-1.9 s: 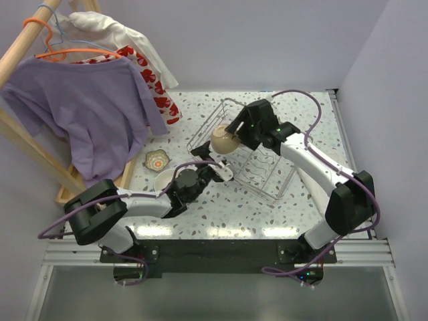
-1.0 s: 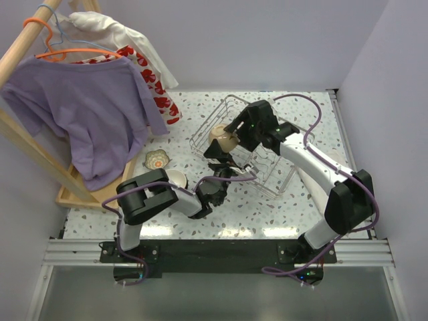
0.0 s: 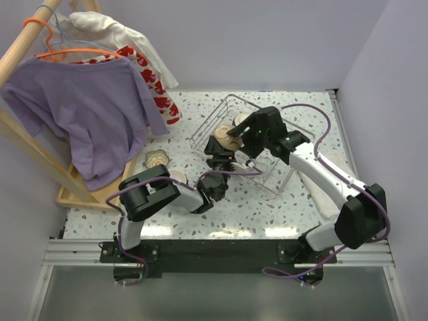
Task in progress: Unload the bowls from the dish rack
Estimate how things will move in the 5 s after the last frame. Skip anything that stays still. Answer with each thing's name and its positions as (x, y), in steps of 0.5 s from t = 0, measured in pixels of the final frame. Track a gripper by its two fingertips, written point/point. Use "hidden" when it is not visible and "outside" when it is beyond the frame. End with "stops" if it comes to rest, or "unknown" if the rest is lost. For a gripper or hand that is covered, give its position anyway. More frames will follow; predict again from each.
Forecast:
beige bowl: (228, 138) (224, 139) (223, 138) (223, 142) (220, 144) (217, 147) (209, 171) (211, 182) (212, 187) (210, 193) (209, 197)
robot's left gripper: (214, 135)/(218, 143) (208, 140)/(216, 150) (189, 136)/(212, 146) (192, 146)/(214, 157) (170, 140)/(192, 146) (147, 148)/(171, 151) (136, 148)/(160, 148) (134, 148)/(158, 147) stops
robot's right gripper: (228, 134)/(239, 147) (229, 132)/(239, 146) (227, 125)/(238, 137) (231, 134)/(245, 142) (230, 135)/(246, 135) (221, 138)/(234, 125) (209, 171)/(216, 152) (209, 192)/(212, 173) (206, 197)/(208, 180) (203, 206)/(201, 194) (204, 212)/(202, 200)

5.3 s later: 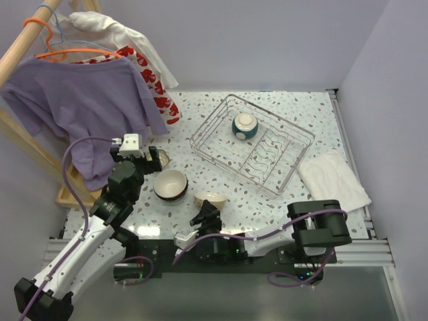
beige bowl: (211, 201) (210, 203) (206, 218) stops
robot's right gripper: (204, 215)/(203, 202) (202, 225)/(201, 207) (203, 236)/(199, 215) (203, 242)/(199, 218) (198, 226)/(201, 199) (216, 174)/(232, 154) (233, 133)/(251, 118) (232, 134)/(245, 116) (235, 136)/(244, 117) stops

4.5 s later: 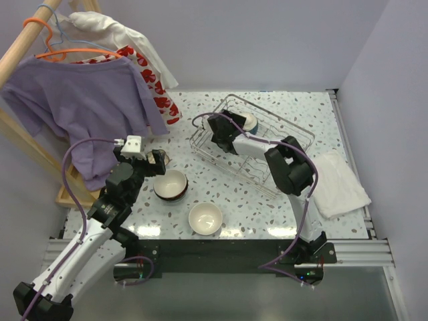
teal bowl with white inside: (245, 125) (244, 124) (242, 123) hidden hidden (239, 131) (235, 132) (231, 128) (226, 127) (220, 133) (213, 151)
robot's left gripper: (139, 150)/(163, 152) (141, 151)/(164, 153) (141, 151)/(165, 153) (147, 151)/(170, 155) (169, 148)/(189, 158) (206, 147)/(222, 162) (222, 134)/(236, 150) (228, 132)/(239, 144) (237, 139)/(238, 139) (230, 143)/(231, 144) (221, 149)/(222, 150)
robot's right gripper: (236, 136)/(243, 117) (236, 135)/(242, 118) (233, 135)/(239, 120) (229, 134)/(238, 120) (233, 122)/(248, 113) (228, 128)/(245, 121) (225, 124)/(242, 118) (222, 127)/(239, 123) (222, 128)/(238, 124) (228, 119)/(250, 116) (255, 135)/(279, 132)

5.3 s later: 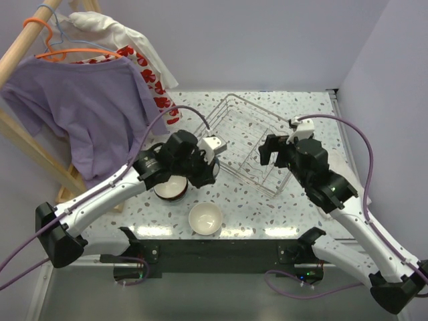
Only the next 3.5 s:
teal bowl with white inside: (208, 167) (202, 210) (203, 215) stops
robot's left gripper: (214, 180)/(215, 181) (214, 224)/(214, 225) (212, 227)/(213, 229) (207, 223)/(222, 239) (205, 180)/(225, 193) (137, 138)/(164, 139) (65, 166)/(98, 160) (62, 172)/(94, 166)
robot's right gripper: (260, 147)/(284, 144) (263, 154)/(288, 152) (264, 157)/(289, 155) (264, 157)/(289, 155) (262, 155)/(287, 153) (285, 134)/(312, 137) (326, 146)/(356, 156) (330, 158)/(360, 167)

